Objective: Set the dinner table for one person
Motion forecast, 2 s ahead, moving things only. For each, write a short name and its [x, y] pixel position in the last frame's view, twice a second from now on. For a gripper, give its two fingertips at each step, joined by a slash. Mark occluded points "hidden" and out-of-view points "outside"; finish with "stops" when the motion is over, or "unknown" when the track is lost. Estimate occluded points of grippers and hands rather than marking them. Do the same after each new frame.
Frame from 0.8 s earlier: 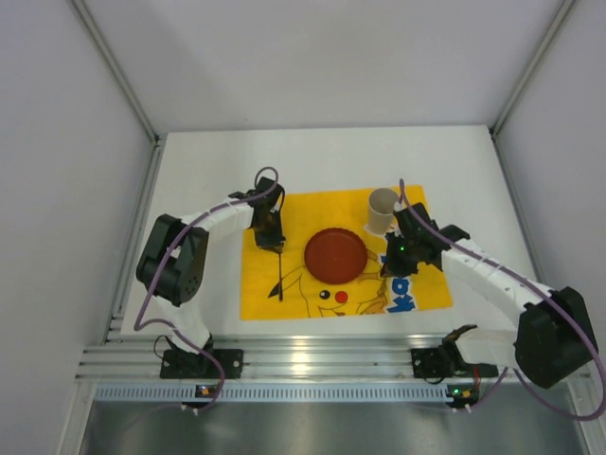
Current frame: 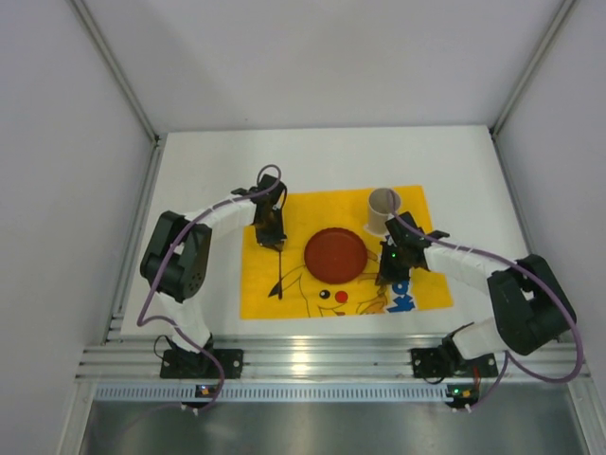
robot's left gripper: [280, 249]/[280, 249] [280, 248]/[280, 248] [276, 248]/[284, 247] [253, 229]/[284, 223] [248, 268]/[279, 262]
robot's right gripper: [378, 282]/[378, 282] [389, 284]/[389, 284] [377, 276]/[402, 281] [389, 236]/[420, 240] [398, 259]/[430, 260]

